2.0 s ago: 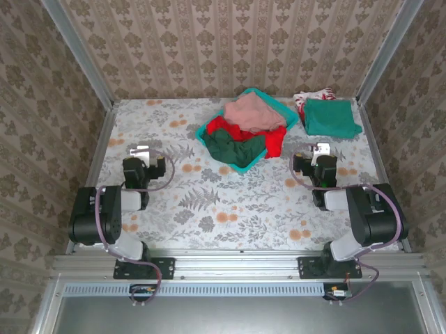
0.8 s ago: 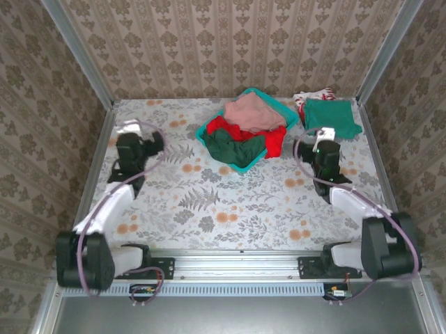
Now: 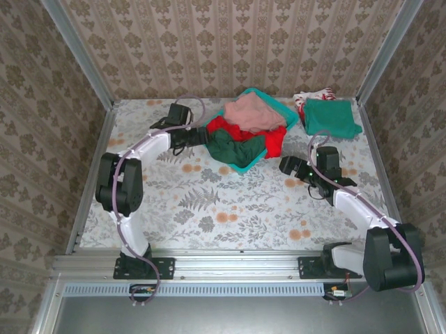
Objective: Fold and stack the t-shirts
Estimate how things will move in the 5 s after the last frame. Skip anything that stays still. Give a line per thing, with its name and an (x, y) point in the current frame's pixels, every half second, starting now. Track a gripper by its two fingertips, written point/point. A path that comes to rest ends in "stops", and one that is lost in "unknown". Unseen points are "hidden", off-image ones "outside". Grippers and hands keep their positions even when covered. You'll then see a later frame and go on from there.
teal plastic basket: (247, 129) (243, 130) (212, 130) (180, 130) (148, 130) (141, 125) (137, 124) (125, 123) (116, 121) stops
dark green t-shirt: (233, 148) (226, 148) (199, 148) (172, 148) (145, 148) (141, 142) (137, 141) (125, 139) (115, 137) (115, 137) (116, 134)
red t-shirt: (249, 135) (243, 136) (212, 135) (181, 133) (150, 131) (144, 126) (140, 126) (131, 125) (120, 125) stops
pink t-shirt: (253, 114) (249, 115) (214, 115) (179, 114) (144, 114) (137, 109) (133, 108) (125, 106) (116, 104) stops
robot's left gripper: (187, 142)/(205, 138) (191, 137)/(196, 135) (148, 155)/(151, 154) (115, 168)/(116, 166) (107, 160)/(107, 157) (103, 166)/(114, 147) (170, 128)/(194, 124) (163, 134)/(183, 136) (157, 127)/(180, 128) (116, 128)/(135, 124) (130, 135)/(131, 135)
robot's right gripper: (283, 163)/(302, 170) (282, 167)/(301, 174) (282, 167)/(301, 174) (280, 169)/(299, 176) (277, 167)/(296, 175) (273, 167)/(291, 174) (274, 166)/(293, 172) (277, 169)/(297, 175) stops

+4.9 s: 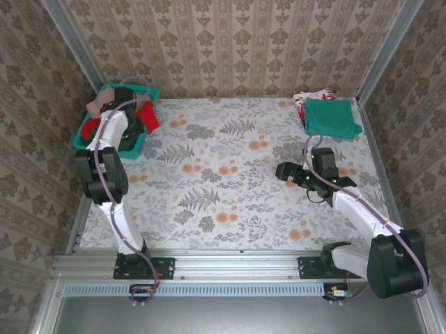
dark green t-shirt: (115, 136) (122, 125) (126, 122) (184, 134) (241, 146) (236, 166) (233, 173) stops
robot's left gripper: (129, 135)/(132, 134) (119, 114)/(119, 114) (128, 112)/(129, 112) (149, 58)/(149, 58) (203, 103)/(203, 103) (182, 164)/(203, 160) (176, 165)/(198, 161) (184, 172)/(203, 169) (168, 173)/(189, 169) (201, 175)/(226, 178) (266, 179)/(279, 186)
robot's right gripper: (278, 170)/(298, 176) (280, 169)/(301, 175) (280, 169)/(300, 175) (278, 157)/(298, 162) (279, 155)/(299, 160) (254, 181)/(276, 180) (249, 173)/(270, 171) (272, 184)/(288, 185) (219, 177)/(224, 176) (288, 168)/(303, 172) (306, 188)/(320, 196)

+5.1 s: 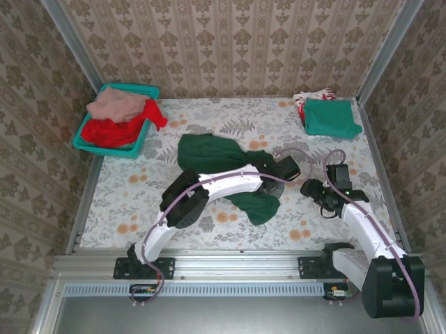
dark green t-shirt: (233, 173) (222, 175) (211, 177) (200, 180) (200, 177) (199, 175) (199, 175) (187, 169) (186, 170) (194, 165) (191, 172)
robot's left gripper: (266, 182)/(275, 187) (201, 147)/(202, 147) (141, 186)/(149, 183) (159, 195)/(174, 193) (175, 198)/(190, 197) (189, 181)/(207, 180) (213, 172)/(213, 172) (155, 137)/(155, 137) (137, 144)/(137, 144) (164, 107)/(165, 107) (167, 138)/(192, 140)
robot's right gripper: (305, 189)/(319, 198) (270, 189)/(286, 193) (229, 185)/(245, 183) (216, 176)/(219, 175) (205, 150)/(207, 150) (236, 164)/(249, 163) (267, 173)/(281, 174) (220, 190)/(233, 186) (230, 188)/(230, 188) (261, 157)/(271, 156) (273, 170)/(284, 170)

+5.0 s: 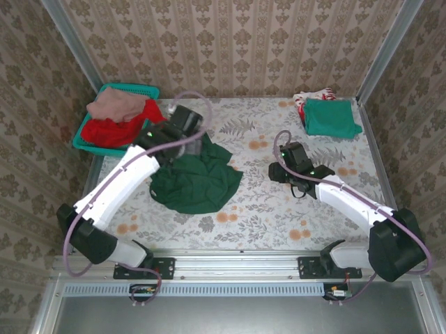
dark green t-shirt: (191, 172) (190, 172) (190, 172) (183, 173) (181, 173) (178, 172) (192, 165) (225, 135) (222, 113) (233, 164) (235, 168)
robot's left gripper: (168, 138)/(193, 140) (226, 188)/(238, 195) (236, 189)/(240, 192) (187, 198)/(187, 198) (174, 201)/(174, 201) (162, 192)/(162, 192) (154, 167)/(154, 167) (154, 51)/(154, 51) (126, 114)/(126, 114) (166, 201)/(170, 200) (160, 191)/(174, 185)
robot's right gripper: (273, 170)/(285, 170) (295, 170)/(307, 174) (295, 172)/(306, 176) (262, 172)/(276, 174) (218, 159)/(232, 159) (224, 160)/(227, 160) (256, 146)/(256, 145) (301, 74)/(301, 74) (334, 102)/(334, 102) (314, 189)/(315, 189) (309, 175)/(320, 178)

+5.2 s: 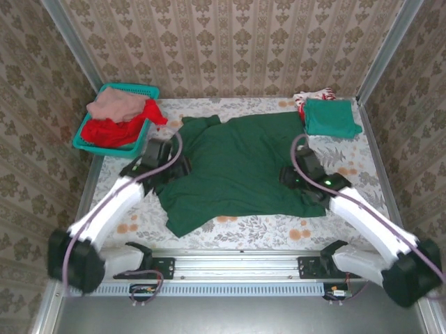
dark green t-shirt: (236, 170) (236, 170) (236, 168) (234, 166) (233, 163) stops
robot's left gripper: (171, 170)/(185, 166) (186, 129)/(195, 126) (194, 117)/(194, 117) (169, 109)/(181, 104) (164, 177)/(182, 173) (167, 225)/(183, 223) (177, 222)/(183, 222) (180, 203)/(180, 203) (162, 200)/(172, 196) (145, 194)/(157, 185) (145, 190)/(157, 181)
robot's right gripper: (284, 174)/(296, 176) (265, 187)/(276, 187) (266, 192)/(278, 192) (258, 195)/(275, 193) (253, 209)/(271, 202) (262, 201)/(275, 197) (261, 195)/(279, 190) (239, 207)/(253, 200) (220, 211)/(233, 200) (176, 212)/(184, 205) (188, 221)/(194, 214)

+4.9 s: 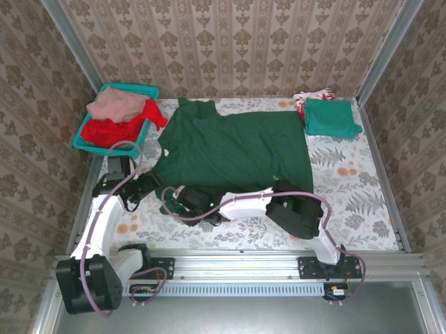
dark green t-shirt: (231, 159) (230, 170) stops
robot's left gripper: (145, 191)/(157, 181) (151, 182)/(164, 173) (183, 146)/(194, 142) (180, 132)/(193, 129) (176, 150)/(199, 146) (172, 205)/(196, 201) (167, 206)/(191, 201) (164, 205)/(187, 200) (162, 204)/(185, 197) stops
robot's right gripper: (185, 216)/(191, 210) (207, 247)/(213, 238) (234, 183)/(252, 178) (272, 189)/(291, 192) (272, 148)/(288, 151) (297, 168)/(307, 169) (303, 169)/(309, 170) (305, 170)/(306, 170) (302, 165)/(309, 165) (301, 168)/(307, 169) (305, 165)/(306, 165)

